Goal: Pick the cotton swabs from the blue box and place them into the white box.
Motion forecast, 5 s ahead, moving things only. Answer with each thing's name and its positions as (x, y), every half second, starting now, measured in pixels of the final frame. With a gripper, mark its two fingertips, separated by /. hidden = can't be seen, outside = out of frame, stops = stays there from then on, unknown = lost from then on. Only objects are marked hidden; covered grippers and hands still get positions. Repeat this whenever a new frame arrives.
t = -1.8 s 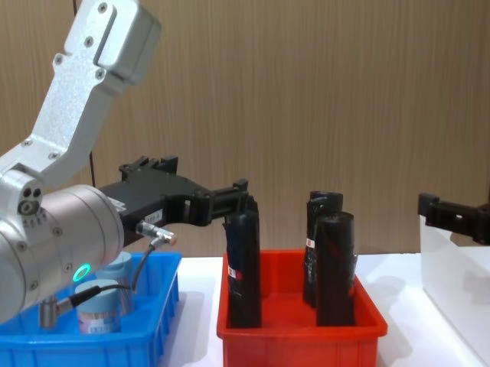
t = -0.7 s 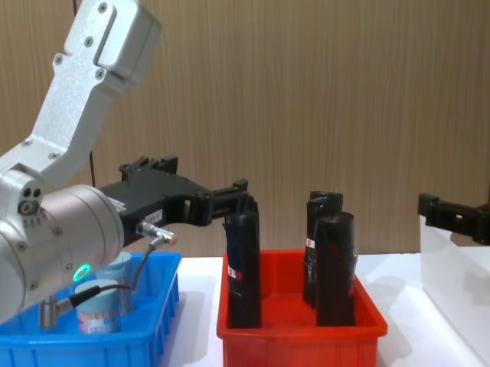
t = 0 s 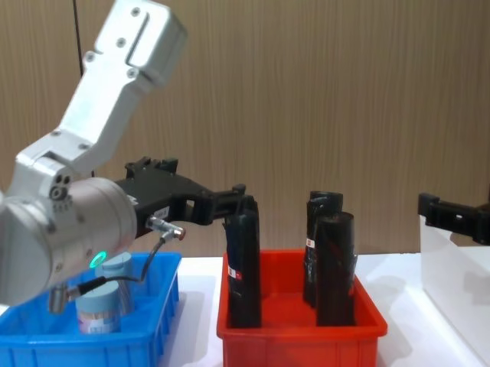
cotton swab jar with light blue lid: (98, 308) (98, 308) (98, 308) (98, 308) (98, 308) (98, 308) (98, 308) (99, 304) (101, 299) (122, 254) (173, 206)
left gripper: (172, 166)/(240, 194) (141, 191)/(207, 216) (98, 220)/(165, 237) (92, 241)/(154, 251) (86, 261)/(145, 265) (84, 272)/(140, 277) (82, 283)/(135, 288) (85, 282)/(131, 287) (89, 278)/(126, 282) (112, 233)/(146, 236) (164, 182)/(194, 186)

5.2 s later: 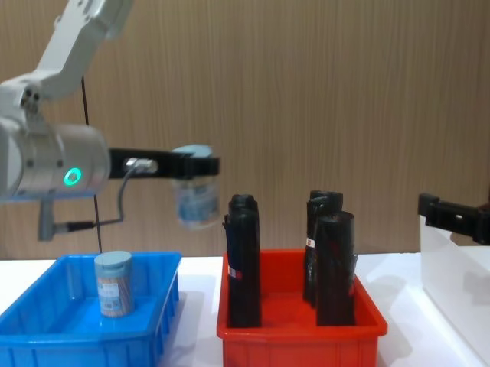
cotton swab jar with light blue lid: (196, 187) (273, 153) (346, 132) (377, 125) (388, 122) (393, 120) (394, 119) (394, 119) (394, 119) (393, 119) (390, 114)
left gripper: (187, 162)/(216, 166) (267, 125)/(293, 128) (345, 102)/(371, 106) (378, 94)/(404, 97) (390, 90)/(416, 94) (394, 89)/(420, 93) (395, 88)/(421, 92) (395, 88)/(421, 92) (395, 88)/(421, 92) (395, 88)/(421, 92) (387, 86)/(425, 92)
right gripper: (423, 204)/(488, 187) (423, 204)/(488, 187) (423, 204)/(488, 187) (422, 204)/(488, 187) (413, 198)/(482, 178) (403, 186)/(470, 162) (393, 169)/(459, 144) (381, 160)/(446, 135) (370, 155)/(433, 132) (370, 147)/(417, 130) (367, 139)/(410, 124)

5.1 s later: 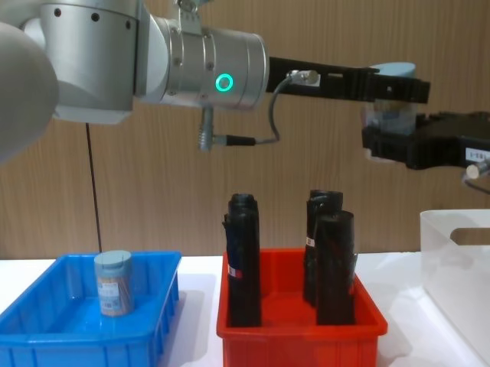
cotton swab jar with light blue lid: (390, 112) (387, 109) (406, 133) hidden hidden hidden hidden hidden hidden hidden hidden
left gripper: (385, 86)/(426, 93) (373, 81)/(430, 93) (373, 81)/(430, 93) (373, 81)/(430, 93) (373, 81)/(430, 93) (373, 81)/(430, 93) (373, 81)/(430, 93) (353, 101)/(406, 110) (326, 121)/(377, 130) (269, 139)/(327, 157) (215, 156)/(280, 180)
right gripper: (367, 138)/(410, 123) (364, 134)/(407, 120) (385, 158)/(427, 145) outside outside outside outside outside outside outside (426, 207)/(488, 190)

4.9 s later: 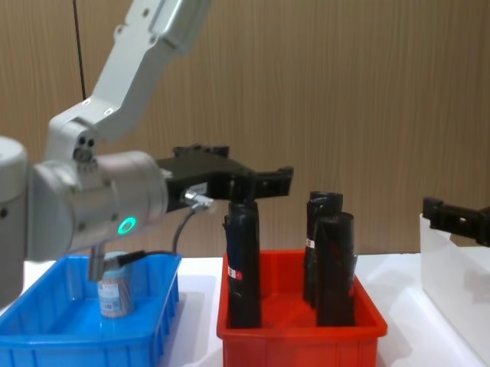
black garbage bag roll: (335, 272) (335, 272) (335, 272) (335, 272) (335, 272) (335, 272) (335, 272) (335, 272) (335, 270) (334, 264) (333, 259)
left gripper: (224, 154)/(288, 178) (179, 164)/(249, 189) (172, 164)/(243, 190) stops
right gripper: (427, 208)/(488, 191) (423, 204)/(488, 187) (422, 204)/(488, 187) (398, 210)/(461, 195) (371, 214)/(429, 199) (343, 216)/(394, 200) (326, 221)/(373, 205) (317, 225)/(359, 211) (314, 224)/(352, 211) (313, 217)/(348, 206) (313, 210)/(344, 200)

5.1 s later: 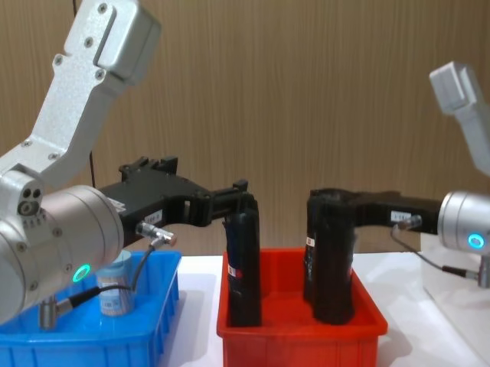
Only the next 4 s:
black garbage bag roll: (333, 258) (359, 187) (419, 129) (471, 125) (488, 157) hidden hidden hidden hidden
right gripper: (313, 209)/(344, 199) (341, 136)/(371, 129) (400, 75)/(432, 70) (452, 74)/(479, 69) (479, 108)/(488, 103) outside (487, 162)/(488, 161) (485, 164)/(488, 161) (487, 159)/(488, 157)

